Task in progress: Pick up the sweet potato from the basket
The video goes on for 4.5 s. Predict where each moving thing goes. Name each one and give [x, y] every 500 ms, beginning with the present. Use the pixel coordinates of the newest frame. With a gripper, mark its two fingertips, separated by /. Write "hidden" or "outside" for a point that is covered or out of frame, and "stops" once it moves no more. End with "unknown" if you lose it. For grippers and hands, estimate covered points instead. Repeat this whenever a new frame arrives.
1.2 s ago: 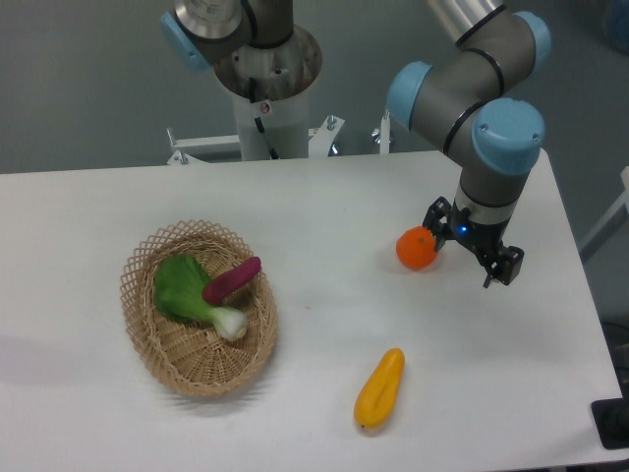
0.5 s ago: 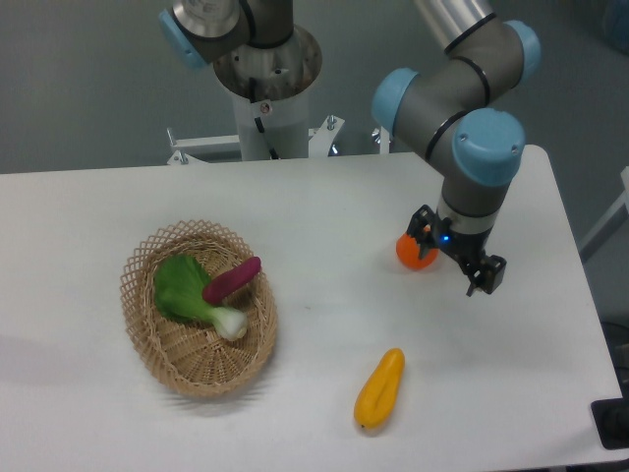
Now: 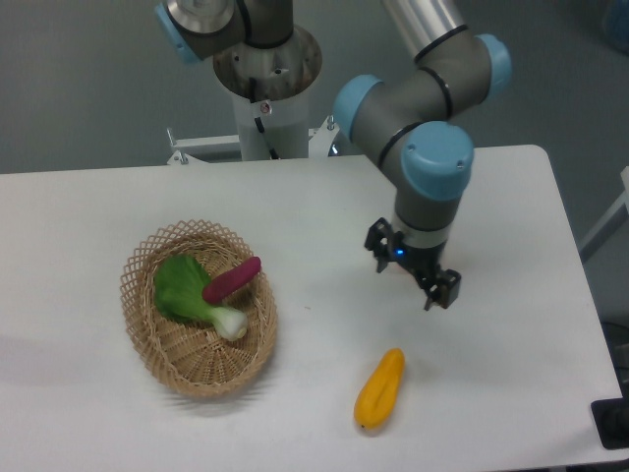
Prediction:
purple sweet potato: [232, 279] [232, 279] [232, 279] [232, 279] [233, 280] [239, 282] [260, 284] [293, 283] [365, 268] [434, 248]
gripper: [430, 304]/[386, 269] [350, 306]/[309, 271] [281, 301]/[241, 267] [249, 304]/[211, 269] [237, 308]/[209, 281] [227, 299]/[219, 291] [233, 300]/[228, 297] [281, 304]/[276, 301] [360, 287]/[354, 283] [436, 261]/[430, 258]

